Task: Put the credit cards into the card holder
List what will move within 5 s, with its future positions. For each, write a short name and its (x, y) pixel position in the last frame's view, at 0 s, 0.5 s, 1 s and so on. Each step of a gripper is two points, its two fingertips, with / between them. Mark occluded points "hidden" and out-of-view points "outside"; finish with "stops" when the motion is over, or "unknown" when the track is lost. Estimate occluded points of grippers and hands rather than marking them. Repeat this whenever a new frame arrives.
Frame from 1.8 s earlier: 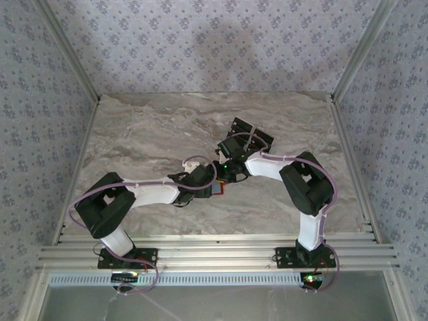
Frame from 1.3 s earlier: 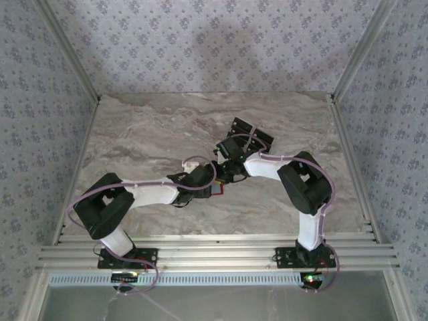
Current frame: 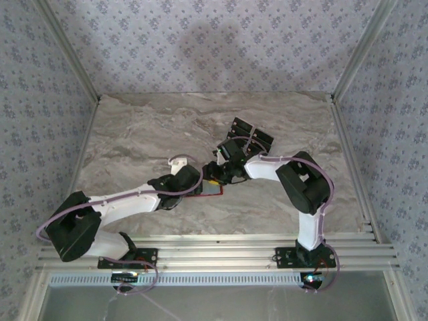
red card holder: (203, 184) (203, 184) (201, 185) (198, 186) (196, 187) (192, 187) stops
robot's left gripper: (172, 181)/(196, 180) (169, 181)/(193, 180) (165, 183)/(189, 181) (164, 184)/(188, 182) (163, 187)/(187, 185) (162, 191)/(185, 189) (169, 193)/(191, 192) stops
robot's right gripper: (201, 178)/(209, 181) (196, 178)/(204, 181) (192, 179)/(201, 182) (192, 180)/(200, 182) (190, 181)/(199, 183) (189, 180)/(197, 183) (188, 181)/(196, 184) (187, 182)/(195, 184) (189, 180)/(197, 183) (192, 187)/(201, 190) (191, 187)/(200, 190)

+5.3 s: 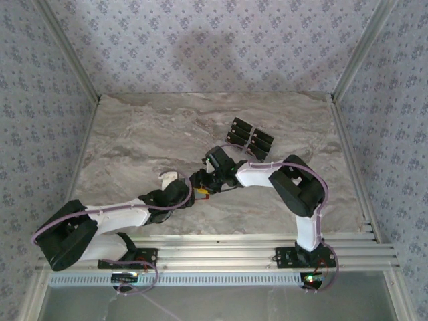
red card holder: (189, 188) (186, 188) (186, 188) (186, 188) (197, 186) (203, 185) stops
black credit card: hidden hidden (176, 188) (176, 188) (188, 187) (194, 186) stops
robot's left gripper: (166, 193)/(189, 192) (163, 190)/(186, 188) (141, 195)/(163, 186) (137, 198)/(159, 189) (153, 195)/(175, 188) (159, 194)/(181, 187) stops
robot's right gripper: (189, 186)/(198, 190) (185, 184)/(193, 187) (186, 184)/(194, 188) (188, 183)/(196, 187) (196, 180)/(204, 184) (209, 180)/(218, 183) (212, 193)/(221, 195) (213, 191)/(222, 194) (211, 190)/(220, 192) (211, 188)/(217, 190) (213, 187)/(214, 188)

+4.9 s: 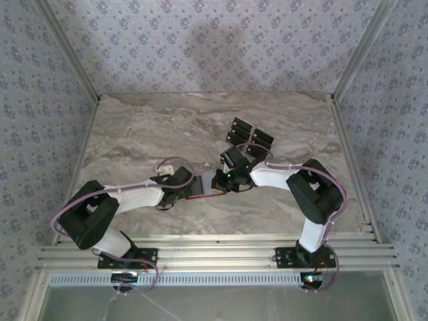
black credit card: (257, 152) (257, 152) (257, 152) (257, 152) (257, 152) (257, 152) (257, 152) (256, 152) (255, 151) (251, 152) (248, 151)
robot's left gripper: (160, 193)/(182, 187) (156, 188)/(179, 180) (150, 188)/(172, 179) (149, 189)/(172, 181) (155, 186)/(178, 179) (156, 186)/(179, 180) stops
robot's right gripper: (213, 187)/(214, 188) (195, 182)/(203, 183) (185, 188)/(194, 189) (202, 155)/(211, 156) (251, 151)/(260, 148) (254, 151)/(263, 147) (255, 151)/(259, 149) (254, 152)/(258, 150) (255, 154)/(258, 152) (255, 154)/(256, 154) (254, 152)/(255, 152)

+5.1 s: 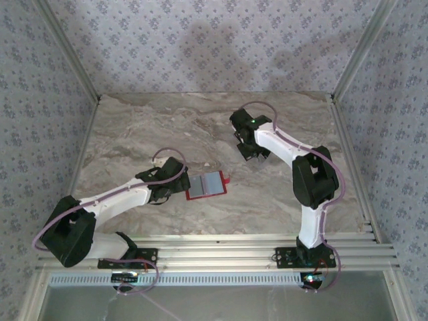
black credit card: (248, 150) (247, 146) (241, 137) (220, 153) (217, 164) (220, 165) (214, 173) (210, 178) (208, 181) stops
robot's left gripper: (160, 186)/(183, 180) (160, 186)/(183, 181) (162, 185)/(185, 180) (165, 185)/(188, 182) (169, 190)/(193, 189) (171, 190)/(195, 189) (168, 189)/(192, 187) stops
robot's right gripper: (254, 152)/(255, 152) (255, 146)/(255, 146) (244, 137)/(245, 137) (223, 154)/(223, 154) (220, 164)/(220, 164) (224, 165)/(224, 165) (216, 174)/(216, 174) (213, 179)/(213, 179) (211, 181)/(211, 181) stops

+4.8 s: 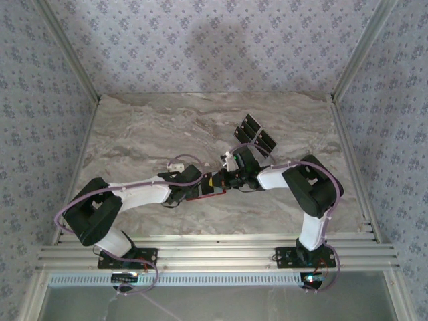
black credit card: (207, 183) (207, 184) (206, 184) (204, 185) (203, 185) (203, 185) stops
robot's left gripper: (167, 191)/(190, 188) (167, 191)/(190, 188) (166, 191)/(190, 188) (166, 191)/(190, 188) (165, 192)/(188, 189) (159, 185)/(183, 180) (153, 190)/(176, 186) (155, 193)/(178, 189) stops
robot's right gripper: (210, 184)/(210, 184) (210, 184)/(210, 184) (209, 184)/(209, 184) (206, 185)/(206, 185) (205, 183)/(210, 185) (208, 179)/(217, 179) (212, 178)/(214, 178) (210, 182)/(212, 182) (205, 185)/(206, 185) (200, 184)/(201, 184) (200, 184)/(204, 184)

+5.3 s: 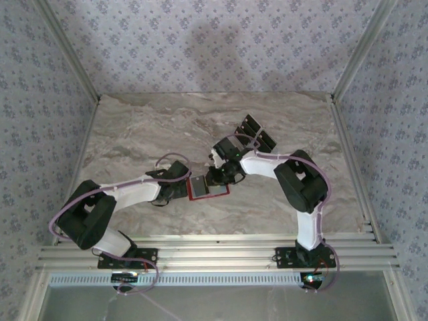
robot's left gripper: (156, 193)/(179, 189) (156, 193)/(179, 189) (157, 193)/(180, 189) (157, 192)/(180, 189) (157, 192)/(180, 189) (157, 192)/(180, 189) (158, 192)/(181, 189) (158, 192)/(181, 190) (157, 192)/(180, 189) (156, 186)/(179, 181) (167, 188)/(189, 183)
robot's right gripper: (208, 184)/(211, 184) (208, 185)/(211, 185) (207, 186)/(209, 186) (203, 191)/(204, 191) (203, 190)/(205, 190) (207, 192)/(208, 192) (205, 193)/(207, 193) (203, 194)/(204, 194) (202, 193)/(204, 193) (209, 181)/(216, 181) (217, 188)/(221, 187)

